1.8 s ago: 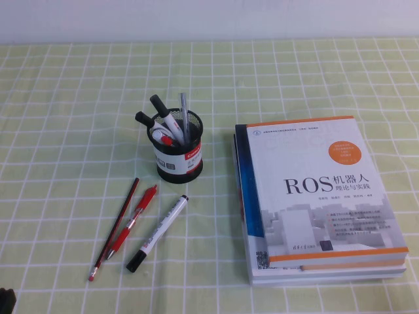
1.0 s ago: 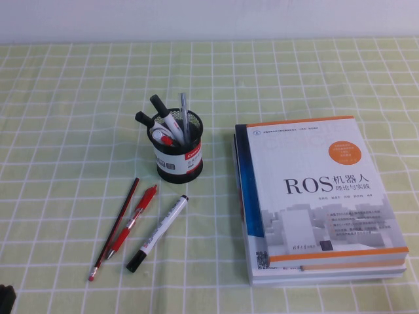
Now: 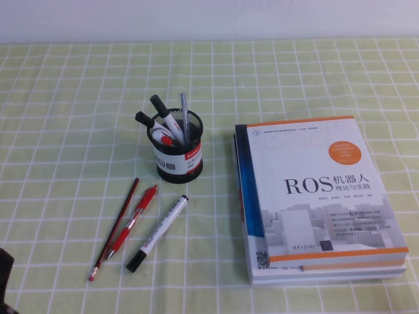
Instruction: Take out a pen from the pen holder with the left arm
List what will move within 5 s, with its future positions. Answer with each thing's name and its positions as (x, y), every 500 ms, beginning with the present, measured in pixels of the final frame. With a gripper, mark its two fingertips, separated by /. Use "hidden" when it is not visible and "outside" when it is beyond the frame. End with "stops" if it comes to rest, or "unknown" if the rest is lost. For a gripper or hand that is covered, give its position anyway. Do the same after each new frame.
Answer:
robot's left gripper: outside (23, 194)/(23, 194) (94, 141)/(94, 141) (160, 137)/(161, 137) (191, 111)/(216, 119) (185, 73)/(208, 77) (182, 76)/(204, 80) (176, 86)/(197, 88) (177, 91)/(198, 94) (178, 97)/(197, 99) (185, 97)/(190, 97)

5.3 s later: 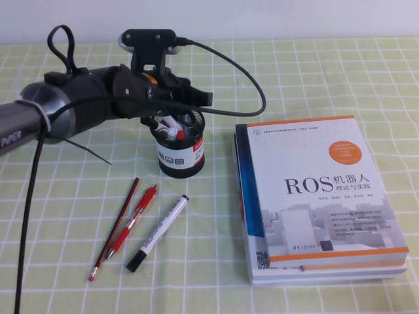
silver pen: (187, 130) (182, 104) (166, 84) (126, 137) (97, 194) (88, 205) (93, 204) (103, 211) (107, 209) stops
robot's left gripper: (185, 96)/(191, 96) (182, 68)/(188, 69) outside (140, 82)/(147, 84) (114, 151)/(120, 154) (112, 172)/(117, 175) (114, 173)/(119, 175) (120, 178)/(126, 180) (124, 177)/(135, 182) (102, 178)/(113, 182) (50, 199)/(50, 199)

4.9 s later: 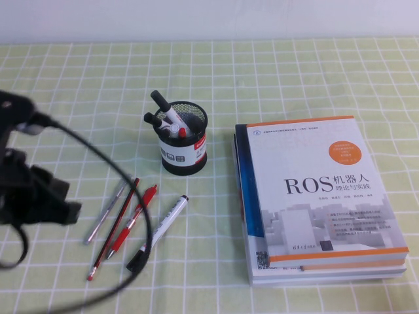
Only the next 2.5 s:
robot's left gripper: (62, 190)/(62, 190) (17, 237)/(17, 238) (12, 238)/(12, 238) outside outside outside

